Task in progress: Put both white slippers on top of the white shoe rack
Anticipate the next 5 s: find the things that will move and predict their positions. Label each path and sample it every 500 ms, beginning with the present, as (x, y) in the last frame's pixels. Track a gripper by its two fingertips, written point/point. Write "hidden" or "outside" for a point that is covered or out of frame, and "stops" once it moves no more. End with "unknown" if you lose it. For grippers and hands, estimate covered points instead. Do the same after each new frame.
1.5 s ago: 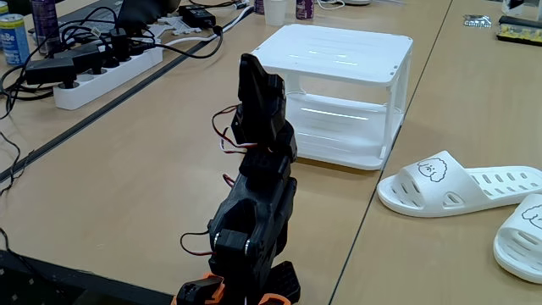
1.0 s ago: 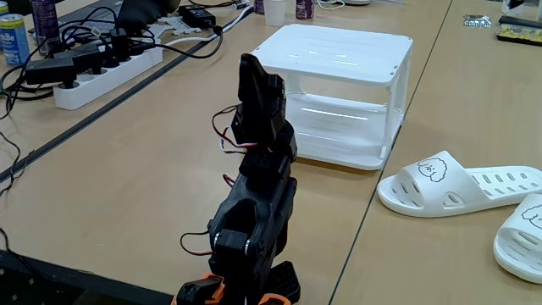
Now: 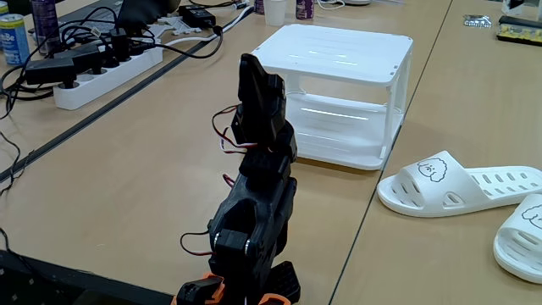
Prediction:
white slipper with dog drawing: (457, 186) (457, 186) (457, 186) (457, 186) (457, 186) (457, 186) (457, 186) (457, 186) (461, 184) (483, 143) (472, 55)
gripper: (249, 54)/(249, 52) (249, 54)/(249, 52) (261, 27)/(261, 26) outside outside (435, 82)/(431, 91) (399, 130)/(391, 143) (419, 159)/(408, 176) (442, 158)/(432, 174) (455, 135)/(454, 137) (471, 14)/(470, 16)

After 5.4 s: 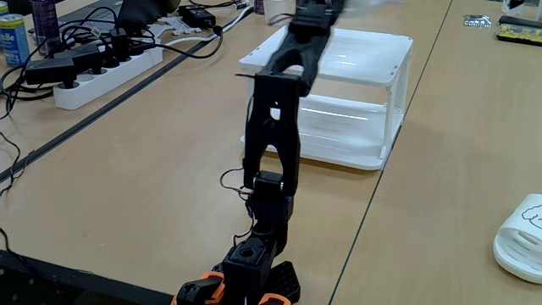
white slipper with dog drawing: (360, 3) (268, 7) (276, 17) (285, 27) (289, 35) stops
gripper: outside outside (275, 7)/(275, 8) (278, 12)/(278, 14) (285, 20)/(282, 32) (297, 21)/(293, 34) (299, 21)/(296, 34) (297, 21)/(293, 36) (410, 27)/(404, 42) (494, 180)/(483, 193) (512, 210)/(498, 227)

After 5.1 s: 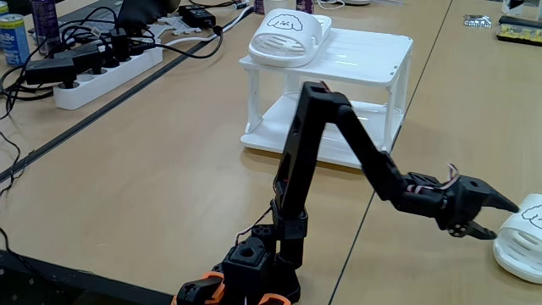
white slipper with dog drawing: (527, 239) (527, 238) (526, 224) (515, 145) (473, 63) (407, 27) (386, 26) (375, 31) (377, 30) (373, 40) (364, 45)
gripper: (522, 213)/(507, 229) outside/(540, 239) outside (518, 123)/(518, 125) (479, 35)/(478, 37) (398, 8)/(397, 9) (386, 6)/(386, 8) (388, 19)/(387, 21) (390, 16)/(390, 18) (391, 15)/(385, 33) (372, 20)/(366, 38)

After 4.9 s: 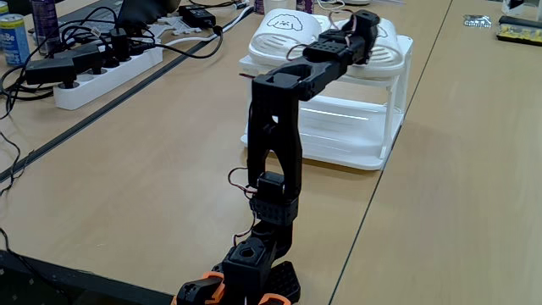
white slipper with dog drawing: (367, 46) (352, 44) stops
gripper: (379, 22)/(373, 39) (351, 15)/(345, 33) (348, 19)/(342, 37) (354, 18)/(348, 37) (341, 43)/(341, 44) (305, 9)/(305, 9) (263, 24)/(263, 24) (248, 54)/(248, 53) stops

